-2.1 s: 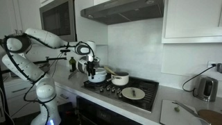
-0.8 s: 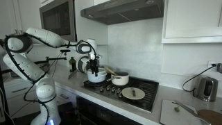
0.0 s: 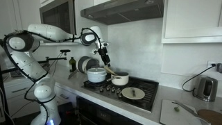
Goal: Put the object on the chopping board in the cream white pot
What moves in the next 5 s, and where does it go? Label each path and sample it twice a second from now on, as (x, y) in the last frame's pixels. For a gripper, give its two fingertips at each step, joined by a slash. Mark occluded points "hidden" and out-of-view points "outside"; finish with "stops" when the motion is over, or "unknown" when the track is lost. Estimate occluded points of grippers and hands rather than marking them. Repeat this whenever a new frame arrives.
gripper: (109, 67)/(106, 65) (120, 64)/(117, 63) (132, 67)/(130, 66) (142, 72)/(140, 70) (150, 77)/(147, 74) (154, 84)/(151, 81) (154, 85)/(151, 82) (158, 89)/(156, 86) (165, 94)/(161, 90) (170, 98)/(166, 93) (173, 102)/(169, 96)

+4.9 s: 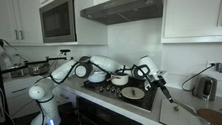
small green vegetable: (177, 109) (177, 109) (177, 109) hidden hidden hidden (177, 109) (177, 107) (177, 102) (170, 93) (162, 86)
gripper: (172, 101)/(168, 96) (174, 104)/(170, 98) (176, 107)/(172, 101) (180, 111)/(175, 105) (181, 112)/(176, 106) (179, 111)/(174, 105) (178, 110)/(175, 107) (178, 109)/(177, 108) (178, 103)/(176, 102) (171, 93)/(169, 93) (163, 87)/(162, 87)

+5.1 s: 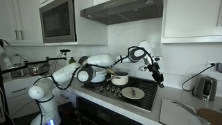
small green vegetable: (161, 85) (152, 81) (145, 75) (140, 70) (134, 66) (128, 64) (122, 63) (118, 64) (116, 66) (116, 67) hidden
gripper: (162, 87)/(161, 86) (153, 82)/(152, 82) (146, 77)/(144, 77) (141, 71)/(139, 71) (135, 67)/(133, 67) (129, 65)/(127, 65) (123, 64)/(121, 64) (119, 65)/(117, 65) (116, 68)/(114, 67) (117, 68)/(115, 68) (119, 68)/(117, 67)

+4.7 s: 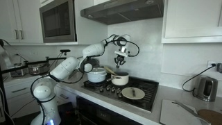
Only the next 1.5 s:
gripper: (118, 68)/(117, 67) (120, 68)/(116, 67) (122, 68)/(115, 66) (129, 65)/(122, 64)

